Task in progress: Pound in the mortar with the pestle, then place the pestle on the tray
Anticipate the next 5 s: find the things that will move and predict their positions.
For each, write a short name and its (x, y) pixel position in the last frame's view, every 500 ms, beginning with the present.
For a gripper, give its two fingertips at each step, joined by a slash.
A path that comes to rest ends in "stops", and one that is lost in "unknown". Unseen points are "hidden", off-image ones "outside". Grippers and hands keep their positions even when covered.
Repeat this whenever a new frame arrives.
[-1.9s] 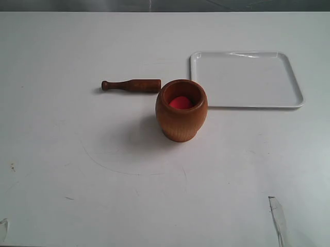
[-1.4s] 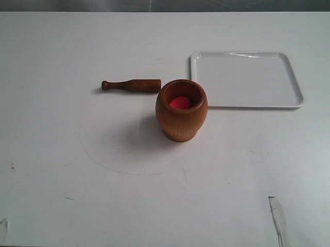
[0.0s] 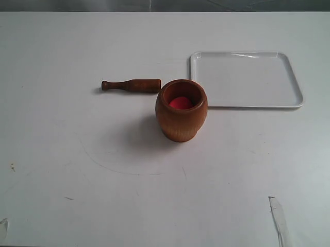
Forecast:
brown wooden pestle: (132, 86) (132, 86) (132, 86) (132, 86) (132, 86) hidden hidden hidden (170, 3) (184, 15) (197, 42)
robot's right gripper: outside (163, 9)/(163, 9) (112, 66)/(112, 66) (109, 89)/(115, 70) (114, 95)/(119, 79) (124, 90)/(126, 83) (103, 8)/outside outside outside outside (193, 18)/(207, 9)

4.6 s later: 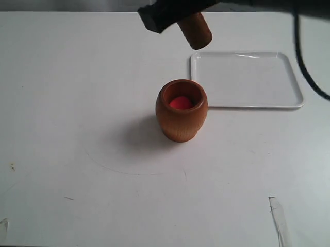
brown wooden pestle: (188, 19) (199, 47) (182, 67) (193, 34) (186, 47) (174, 73) hidden hidden (176, 63) (173, 67) (171, 72)
robot's right gripper: outside (186, 26)/(199, 19) (162, 45)/(173, 39) (175, 12)/(188, 6) (170, 19)/(182, 13) (164, 50)/(174, 45) outside (160, 46)/(171, 40) (166, 22)/(178, 16) outside (153, 54)/(163, 48)

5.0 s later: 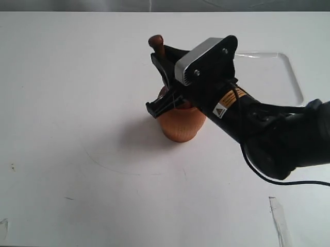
brown wooden pestle: (171, 72) (204, 36) (297, 30) (237, 52) (228, 78) (229, 76) (222, 80) stops
robot's right gripper: (153, 54)/(163, 48) outside (280, 6)/(292, 1) (215, 42)/(223, 38) (210, 71)/(217, 68) (210, 66)/(217, 63) (210, 26)/(224, 20) outside outside outside outside

